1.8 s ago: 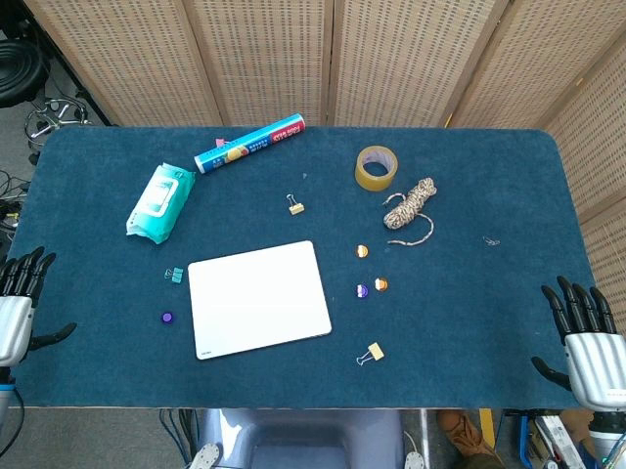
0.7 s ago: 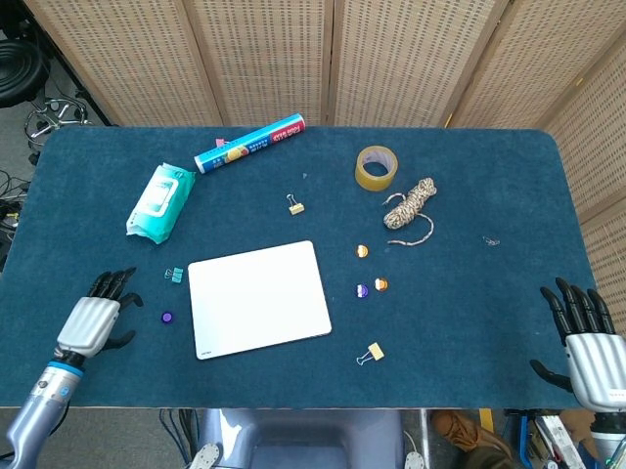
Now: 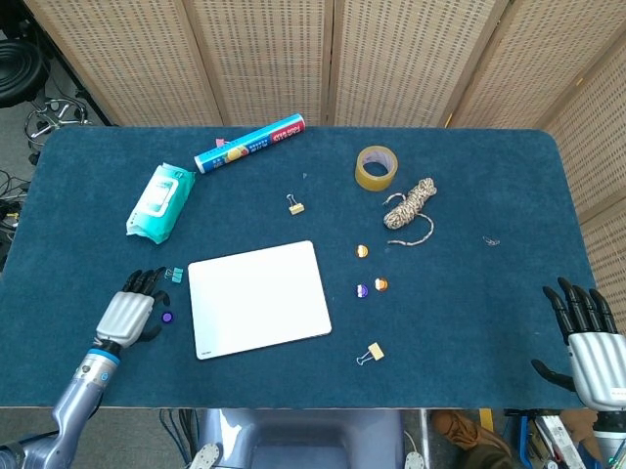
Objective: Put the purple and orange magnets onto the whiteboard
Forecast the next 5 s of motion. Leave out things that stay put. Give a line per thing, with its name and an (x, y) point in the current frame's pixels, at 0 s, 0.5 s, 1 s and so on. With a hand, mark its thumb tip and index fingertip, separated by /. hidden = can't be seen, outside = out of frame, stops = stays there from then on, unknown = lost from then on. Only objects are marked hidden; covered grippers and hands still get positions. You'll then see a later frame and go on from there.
purple round magnet: (167, 318) (167, 318) (167, 317) (171, 315) (194, 316) (215, 313) (220, 311) stops
left robot hand: (160, 327)/(168, 305) (164, 324)/(170, 310) (165, 323)/(170, 311) (169, 322)/(174, 309) (191, 324)/(197, 309) (211, 321)/(220, 302) (201, 316)/(214, 273) (134, 314)/(138, 259) (107, 313)/(108, 255) (99, 313)/(99, 254) (96, 312)/(96, 253)
right robot hand: (533, 362)/(545, 288) (533, 362)/(545, 288) (533, 362)/(545, 288) (533, 362)/(545, 288) (535, 362)/(547, 288) (537, 361)/(550, 286) (534, 361)/(547, 287) (499, 352)/(496, 285) (442, 325)/(427, 273) (405, 306)/(387, 263) (392, 298)/(377, 262)

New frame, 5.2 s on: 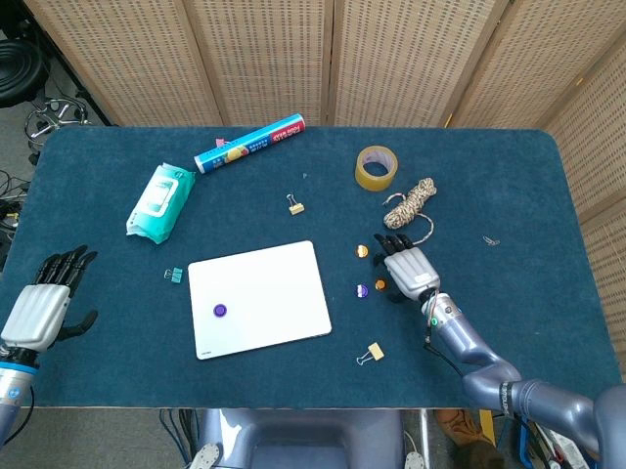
orange round magnet: (380, 284) (380, 284) (380, 284) (380, 284) (380, 285) (378, 283) (359, 289) (326, 311) (312, 319) stops
right robot hand: (389, 296)/(375, 263) (386, 293)/(376, 269) (384, 291)/(378, 274) (383, 291)/(379, 278) (383, 291)/(379, 278) (381, 290)/(377, 276) (364, 296)/(359, 282) (332, 318)/(326, 303) (318, 326)/(309, 308) (323, 323)/(305, 293) (366, 303)/(347, 279)

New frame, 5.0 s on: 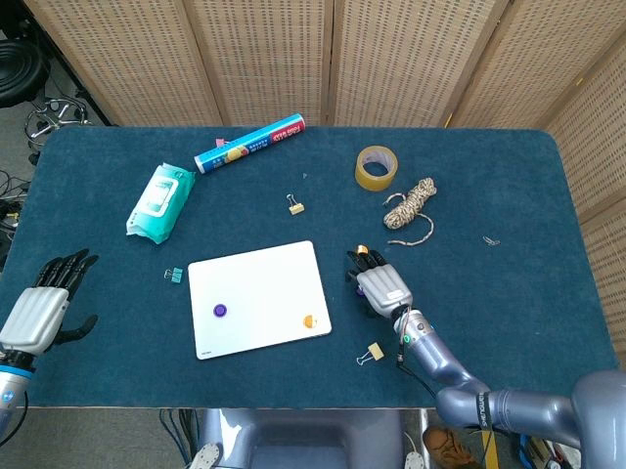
purple round magnet: (362, 291) (362, 291) (362, 291) (362, 291) (361, 292) (350, 291) (310, 294) (269, 301) (258, 306) stops
right robot hand: (366, 303)/(347, 279) (364, 300)/(355, 283) (364, 298)/(358, 284) (365, 298)/(359, 285) (366, 298)/(361, 285) (355, 297)/(350, 284) (316, 300)/(310, 286) (276, 307)/(268, 293) (265, 311)/(256, 298) (266, 310)/(250, 288) (339, 255)/(328, 231)

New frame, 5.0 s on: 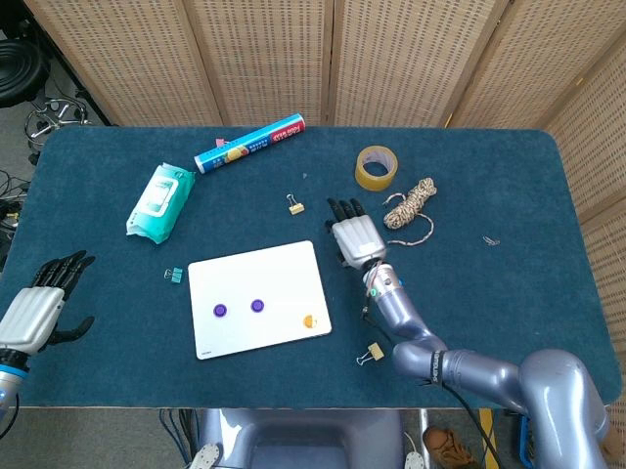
orange round magnet: hidden (362, 251) (362, 251) (362, 251) (361, 252) (360, 254) (351, 260) (321, 290) (287, 314) (274, 324) (271, 329)
left robot hand: (93, 318)/(94, 257) (94, 318)/(96, 258) (94, 317)/(96, 257) (95, 317)/(96, 258) (95, 318)/(97, 259) (95, 318)/(97, 259) (96, 319)/(98, 259) (100, 322)/(104, 263) stops
right robot hand: (339, 255)/(328, 231) (355, 257)/(345, 235) (363, 258)/(356, 241) (364, 258)/(359, 244) (365, 258)/(361, 245) (364, 259)/(360, 248) (356, 267)/(351, 254) (327, 297)/(319, 282) (293, 321)/(284, 307) (280, 330)/(271, 317) (277, 334)/(268, 321)

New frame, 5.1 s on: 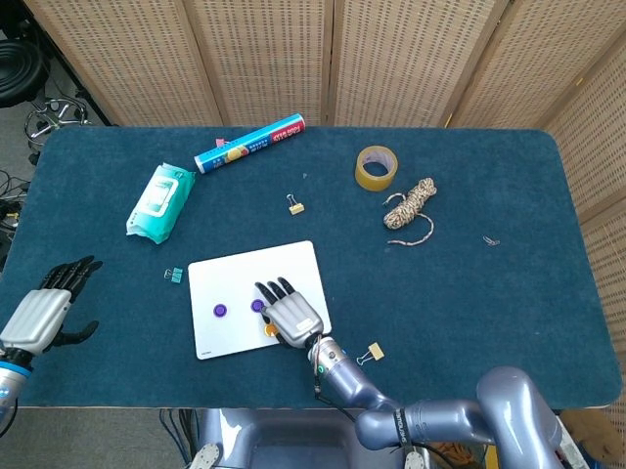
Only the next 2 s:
right robot hand: (277, 335)/(267, 322) (275, 332)/(266, 319) (276, 331)/(263, 315) (273, 330)/(257, 308) (342, 289)/(321, 252)

